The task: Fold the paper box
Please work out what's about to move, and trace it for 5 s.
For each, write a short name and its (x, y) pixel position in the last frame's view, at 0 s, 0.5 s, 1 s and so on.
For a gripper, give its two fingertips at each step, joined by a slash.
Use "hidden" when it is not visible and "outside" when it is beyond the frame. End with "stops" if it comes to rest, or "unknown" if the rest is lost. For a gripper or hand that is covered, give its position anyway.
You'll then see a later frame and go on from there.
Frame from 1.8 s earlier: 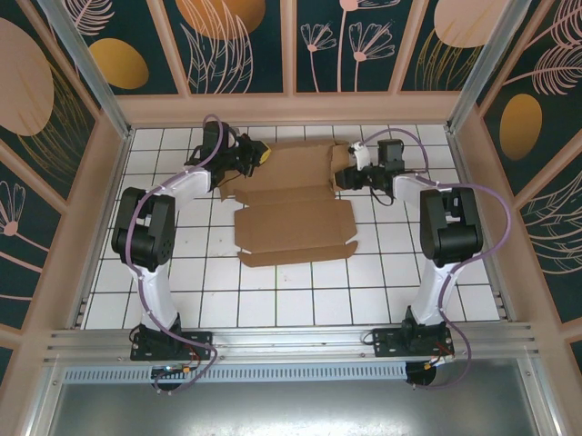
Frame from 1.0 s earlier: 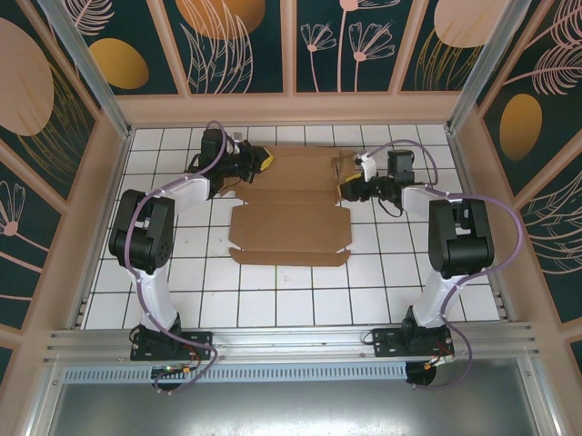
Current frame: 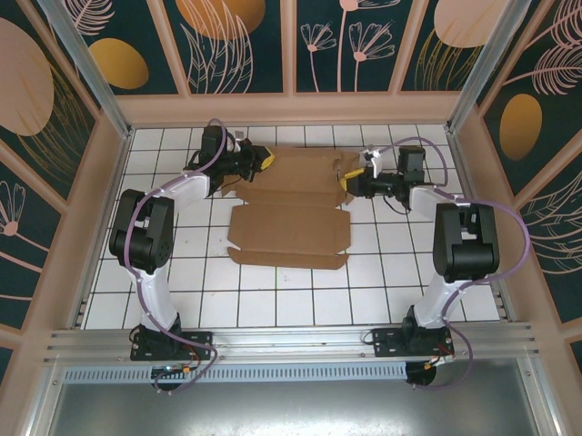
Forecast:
robot's left gripper: (273, 156)/(273, 156) (273, 157)/(273, 156) (273, 154)/(273, 154) (274, 154)/(274, 154) (274, 154)/(274, 154) (273, 154)/(273, 154) (272, 155)/(273, 155) (274, 151)/(274, 151) (271, 162)/(271, 162) (274, 163)/(274, 163) (274, 171)/(274, 171)
robot's right gripper: (341, 181)/(346, 177) (371, 168)/(376, 166) (346, 181)/(354, 176) (336, 182)/(344, 175) (333, 178)/(344, 171) (340, 167)/(345, 165) (335, 182)/(345, 178) (346, 175)/(355, 171) (344, 190)/(353, 184) (369, 166)/(378, 161) (363, 176)/(373, 168)

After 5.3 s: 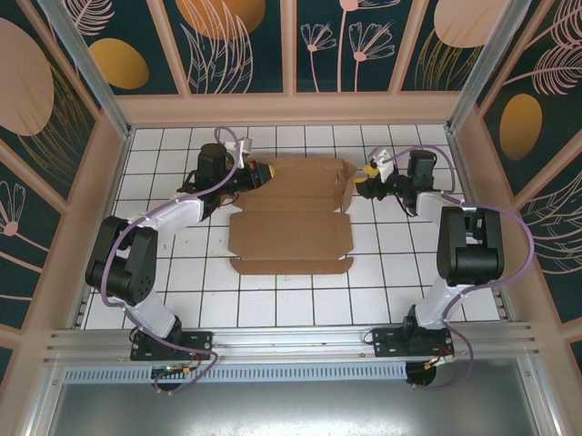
brown cardboard box blank: (290, 214) (287, 216) (286, 213) (290, 205) (289, 201) (288, 200) (288, 200) (285, 198) (281, 196) (278, 194) (274, 197)
robot's left gripper: (273, 171)/(274, 171) (271, 166)/(271, 166) (271, 163)/(271, 163) (272, 166)/(272, 166) (272, 167)/(272, 167) (260, 160)/(262, 157) (248, 154)/(253, 147) (251, 153)/(259, 136) (249, 157)/(256, 132) (243, 150)/(245, 137) (243, 141)/(243, 141)
robot's right gripper: (353, 181)/(363, 170) (340, 189)/(347, 178) (335, 188)/(343, 177) (340, 183)/(350, 176) (335, 189)/(345, 182) (340, 139)/(356, 135) (333, 156)/(341, 155) (340, 162)/(340, 162) (341, 154)/(342, 153) (345, 155)/(346, 155) (329, 164)/(340, 160)

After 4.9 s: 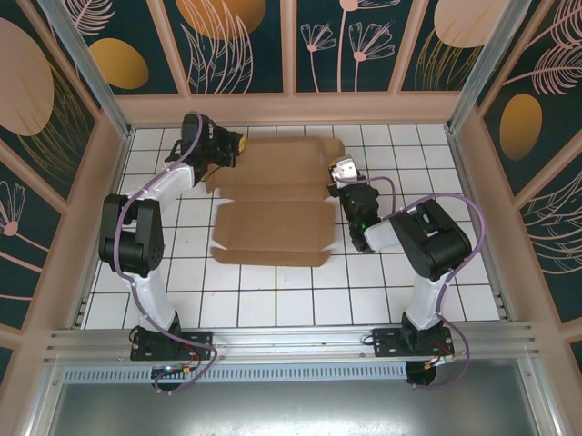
brown cardboard box blank: (275, 197) (274, 198) (273, 199) (271, 200) (268, 201) (265, 199) (266, 192) (266, 195) (269, 198) (264, 206) (264, 206)
robot's right gripper: (337, 161)/(343, 158) (328, 161)/(340, 154) (358, 161)/(372, 154) (356, 165)/(365, 160) (329, 190)/(339, 180) (326, 184)/(336, 173) (329, 170)/(340, 165) (330, 169)/(341, 166) (339, 174)/(349, 174) (320, 196)/(333, 195) (318, 193)/(333, 188)

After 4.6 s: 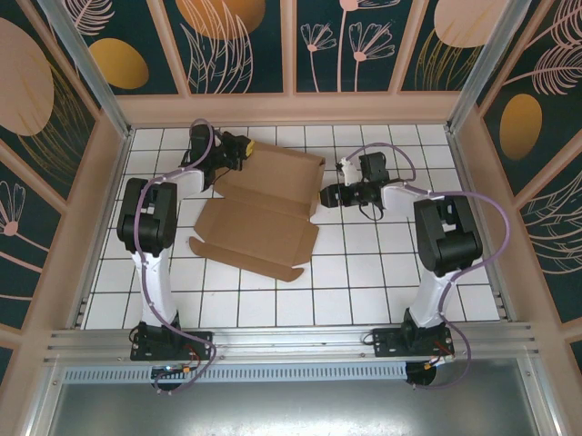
brown cardboard box blank: (263, 208) (265, 205) (267, 202) (268, 202) (274, 197) (277, 192) (291, 199) (302, 207) stops
robot's left gripper: (252, 143)/(252, 143) (252, 141)/(252, 140) (251, 148)/(251, 148) (255, 150)/(255, 150) (255, 149)/(255, 149) (254, 148)/(254, 148) (267, 172)/(270, 162) (244, 154)/(252, 150) (239, 165)/(250, 157) (241, 155)/(251, 148) (248, 175)/(260, 168)
robot's right gripper: (320, 198)/(335, 195) (317, 194)/(332, 188) (315, 200)/(333, 191) (319, 191)/(335, 183) (330, 176)/(332, 176) (332, 164)/(333, 164) (335, 168)/(336, 167) (344, 169)/(346, 169) (348, 174)/(350, 174) stops

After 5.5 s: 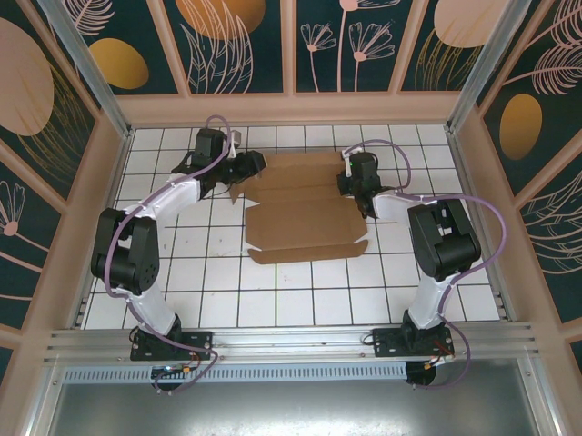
robot's left gripper: (255, 168)/(265, 163) (243, 162)/(252, 156) (256, 161)/(260, 157) (248, 160)/(254, 156) (259, 187)/(260, 187) (241, 172)/(242, 171) (245, 178)/(245, 178) (258, 176)/(259, 175) (263, 182)/(265, 182) (195, 146)/(197, 144) (215, 164)/(220, 162)

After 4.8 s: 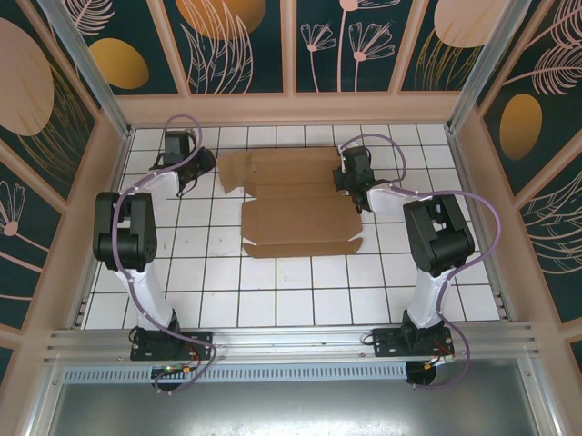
robot's left gripper: (207, 159)/(211, 157) (228, 172)/(234, 169) (234, 175)/(241, 172) (231, 183)/(238, 179) (235, 172)/(243, 168) (227, 173)/(235, 168) (222, 193)/(229, 186) (231, 179)/(231, 179) (243, 221)/(244, 221) (236, 198)/(236, 198) (206, 185)/(206, 185)

